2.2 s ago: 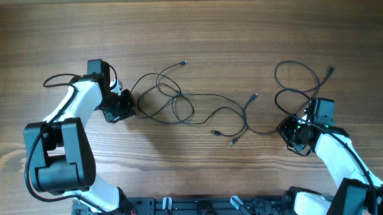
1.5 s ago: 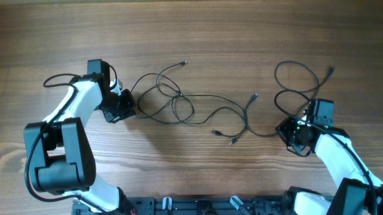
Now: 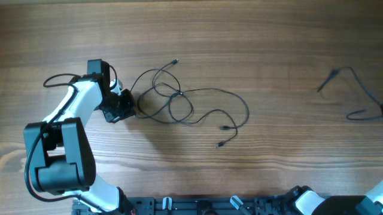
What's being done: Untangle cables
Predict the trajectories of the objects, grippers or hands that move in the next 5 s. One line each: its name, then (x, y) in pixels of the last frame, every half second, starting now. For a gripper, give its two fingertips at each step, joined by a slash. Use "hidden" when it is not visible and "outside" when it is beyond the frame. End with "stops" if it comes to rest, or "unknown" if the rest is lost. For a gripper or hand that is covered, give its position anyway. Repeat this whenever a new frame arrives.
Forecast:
black cable: (361, 96) (358, 96) (351, 109) (348, 118) (348, 118) (348, 118) (350, 119) (353, 119) stops
long black cable: (190, 94) (190, 94) (190, 94) (190, 93) (190, 93) (190, 93) (190, 93) (190, 93) (192, 92) (197, 90) (203, 90)
thin black cable: (184, 112) (184, 112) (184, 112) (184, 112) (184, 112) (184, 112) (184, 112) (184, 112) (185, 112) (189, 112) (193, 111)
robot's left gripper: (135, 114)/(135, 114) (135, 114)/(135, 114) (135, 114)/(135, 114) (137, 113)/(137, 113) (139, 112)/(139, 112) (139, 113)/(139, 113) (139, 113)/(139, 113) (139, 113)/(139, 113) (143, 106)/(143, 106) (157, 105)/(157, 104) (182, 104)/(184, 104)
robot's right gripper: outside outside (351, 76)/(361, 96) (296, 81)/(311, 92) (316, 88)/(333, 99) (349, 104)/(359, 115) (360, 139)/(365, 150) (351, 116)/(353, 134) (314, 97)/(323, 113) (312, 90)/(325, 104) (271, 83)/(291, 90)

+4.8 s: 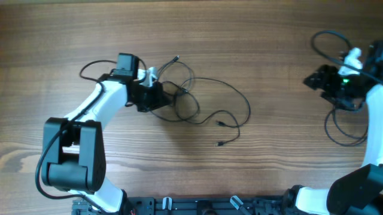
long black cable: (200, 89) (207, 91) (208, 93) stops
robot's left gripper: (171, 102)/(172, 102) (185, 104)/(186, 104) (190, 95)/(195, 94) (139, 102)/(146, 98) (121, 110)/(130, 102) (121, 112)/(130, 105) stops
robot's right gripper: (301, 82)/(318, 93) (233, 91)/(256, 91) (207, 97)/(231, 91) (195, 93)/(217, 88) (174, 107)/(195, 111) (174, 108)/(190, 118) (171, 101)/(183, 112) (166, 93)/(178, 105) (180, 98)/(192, 108) (187, 101)/(187, 102) (191, 102)/(203, 103)

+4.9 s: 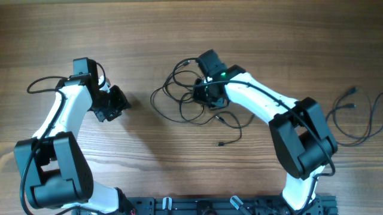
robot's right gripper: (194, 99)/(201, 101) (196, 113)/(210, 104) (176, 108)/(187, 92) (174, 103)/(183, 92) (175, 102)/(183, 94) (176, 102)/(182, 95) (176, 102)/(183, 95) (176, 102)/(183, 95) (176, 102)/(183, 95) (175, 102)/(182, 95) (179, 99)/(179, 99)

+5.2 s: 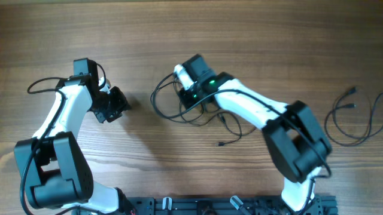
long black cable: (214, 96) (241, 87) (281, 94) (258, 87) (246, 77) (243, 66) (258, 47) (343, 64) (357, 78) (347, 88) (346, 79)
thin black cable: (194, 112) (197, 109) (231, 103) (242, 101) (246, 99) (245, 97) stops
robot's left gripper: (123, 114)/(131, 108) (123, 114)/(131, 108) (123, 114)/(131, 108) (129, 111)/(138, 103) (160, 105)/(172, 100) (165, 105)/(178, 101) (165, 106)/(177, 101) (164, 108)/(176, 104) stops
robot's right gripper: (184, 96)/(185, 95) (261, 54)/(261, 54) (338, 58)/(338, 58) (248, 47)/(248, 47) (209, 51)/(209, 51) (232, 27)/(232, 27) outside outside outside outside outside

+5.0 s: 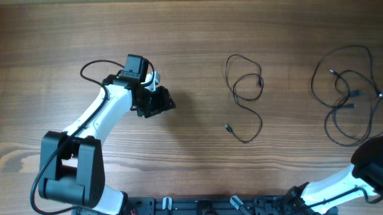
thin black cable: (244, 97) (244, 97) (244, 97) (244, 97) (244, 97) (244, 97) (244, 97) (244, 97) (261, 92) (289, 81) (318, 71)
robot's left gripper: (163, 110)/(175, 106) (158, 112)/(170, 108) (145, 113)/(158, 108) (134, 117)/(148, 110) stops
robot's right gripper: outside (318, 46)/(346, 61) (248, 66)/(277, 65) (229, 84)/(254, 83) (233, 97)/(257, 94) (228, 94)/(247, 90) (225, 96)/(244, 89) (230, 100)/(240, 97) (230, 105)/(231, 105) (231, 102)/(231, 102) (301, 40)/(301, 40)

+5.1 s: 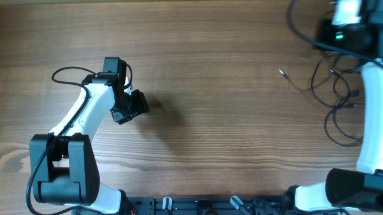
thin black cable: (323, 69) (344, 79) (355, 87) (352, 87) (350, 84) stops
robot's left gripper: (133, 118)/(148, 111) (133, 118)/(148, 111) (133, 118)/(148, 111) (133, 118)/(148, 111) (137, 99)/(156, 91) (125, 106)/(154, 99) (123, 112)/(153, 106) (115, 118)/(146, 112) stops
robot's right gripper: (322, 34)/(322, 34) outside (375, 53)/(378, 54) (346, 40)/(375, 55) (280, 41)/(310, 44) (260, 64)/(291, 65) (261, 88)/(292, 89) (268, 115)/(299, 114) (265, 115)/(296, 115) (264, 116)/(295, 117) (277, 112)/(311, 108)

